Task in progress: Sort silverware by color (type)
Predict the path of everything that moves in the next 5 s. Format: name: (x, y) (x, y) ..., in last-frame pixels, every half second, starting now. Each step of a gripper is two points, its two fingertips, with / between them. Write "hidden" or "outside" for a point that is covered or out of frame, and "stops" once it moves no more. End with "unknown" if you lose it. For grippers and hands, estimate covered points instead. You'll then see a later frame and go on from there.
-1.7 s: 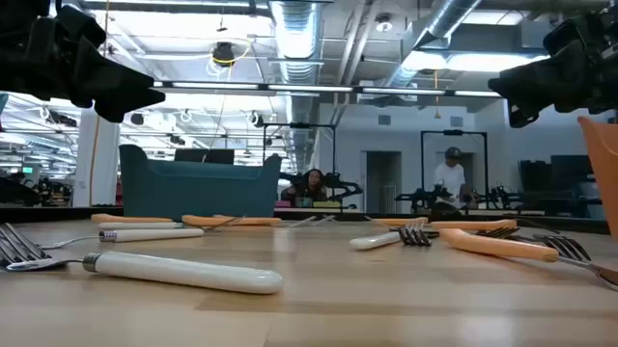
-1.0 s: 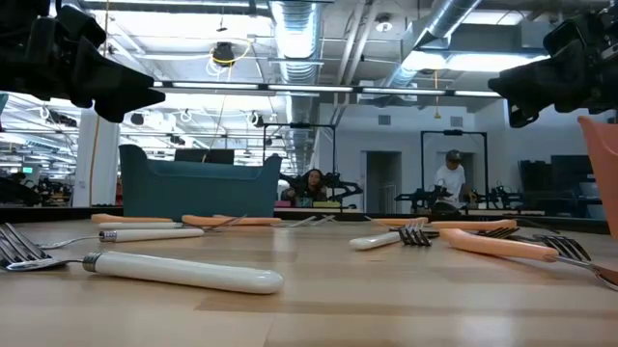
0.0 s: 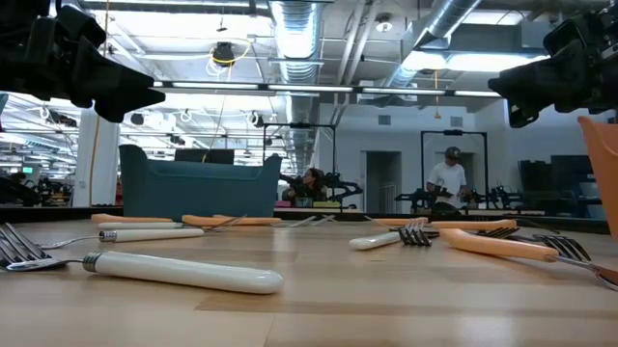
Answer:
left gripper: (165, 96)/(154, 81) (166, 95)/(154, 79) (166, 93)/(154, 77) (166, 85)/(155, 63) (164, 74)/(155, 48) (158, 66)/(154, 43) (156, 74)/(154, 51) (156, 75)/(155, 52) stops
right gripper: (488, 84)/(500, 74) (489, 72)/(501, 61) (490, 60)/(502, 47) (483, 64)/(487, 52) (473, 72)/(469, 61) (460, 98)/(451, 95) (480, 160)/(474, 158) (496, 191)/(487, 189) (498, 213)/(490, 209) (492, 224)/(488, 220) (499, 226)/(494, 221)

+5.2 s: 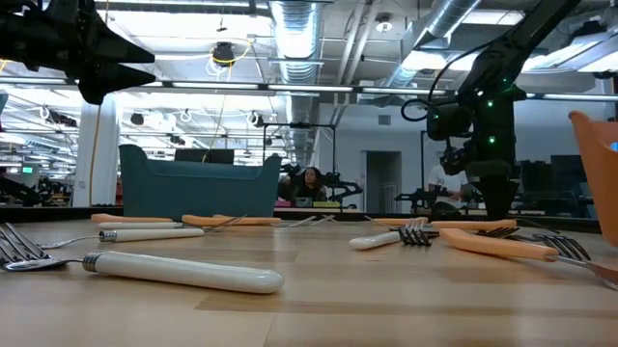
white-handled fork: (502, 226) (502, 226) (502, 226) (502, 225) (501, 224) (493, 208) (484, 180) (477, 135) (495, 89) (551, 59) (603, 39)
right gripper: (499, 227)/(494, 222) (499, 227)/(494, 222) (499, 227)/(494, 222) (500, 227)/(496, 223) (500, 226)/(496, 223) (496, 212)/(492, 209) (488, 185)/(484, 183) (473, 139)/(469, 136) (462, 105)/(458, 101) outside outside

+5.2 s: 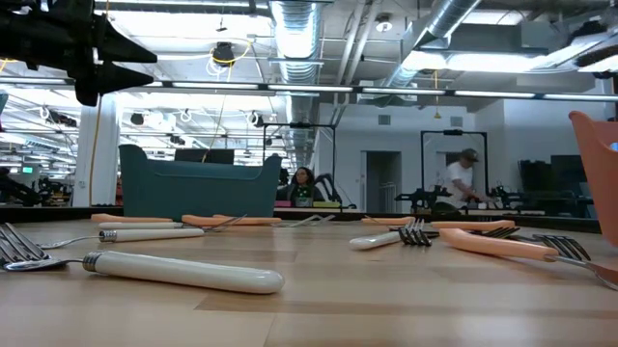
right gripper: outside outside outside outside outside outside outside outside (508, 39)/(503, 34) (450, 105)/(445, 99) (436, 167)/(430, 157)

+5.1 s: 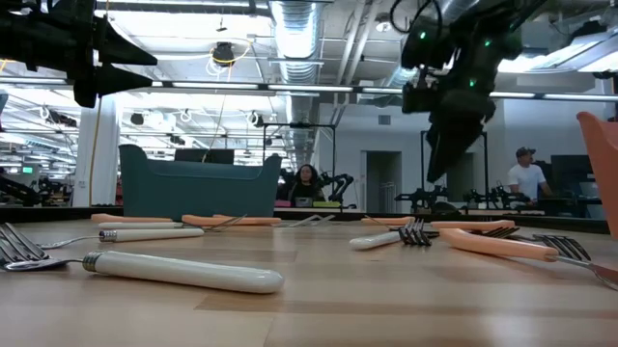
orange-handled fork: (454, 226) (454, 226) (454, 226) (451, 225) (376, 170) (297, 107) (251, 97) (233, 129) (233, 147) (234, 155) (236, 161)
right gripper: (433, 183)/(426, 173) (450, 224)/(436, 217) (453, 229)/(440, 224) (448, 228)/(445, 224) (370, 174)/(367, 169) (290, 110)/(287, 105) (246, 101)/(243, 97) (227, 132)/(225, 128) (230, 151)/(227, 146) (233, 160)/(230, 155) (235, 167)/(231, 161)

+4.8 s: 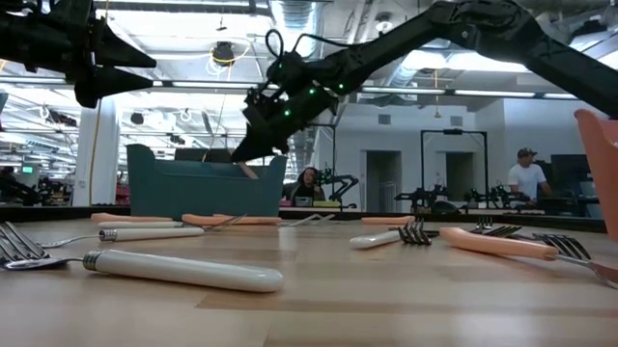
right gripper: (234, 162)/(231, 157) (238, 174)/(231, 168) (237, 179)/(230, 172) (238, 177)/(230, 169) (243, 144)/(238, 138) (229, 101)/(225, 94) (213, 69)/(209, 63) (205, 98)/(199, 93) (195, 103)/(189, 98) (183, 93)/(178, 87) (172, 142)/(154, 137)

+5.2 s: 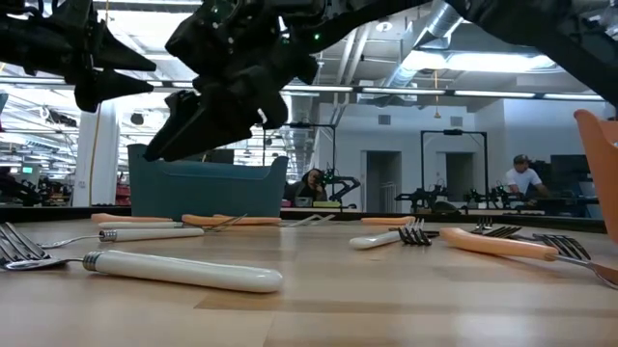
white-handled fork: (121, 236) (121, 236) (121, 236) (121, 236) (121, 236) (122, 235) (125, 233) (132, 231) (148, 229) (161, 214) (154, 196)
right gripper: (167, 162)/(144, 157) (141, 148)/(117, 141) (116, 135)/(90, 125) (122, 190)/(103, 181) (128, 232)/(111, 220) (134, 239)/(123, 228) (141, 238)/(135, 230) (152, 236)/(146, 229) (166, 234)/(160, 227) (176, 218)/(171, 212) (167, 200)/(162, 194)

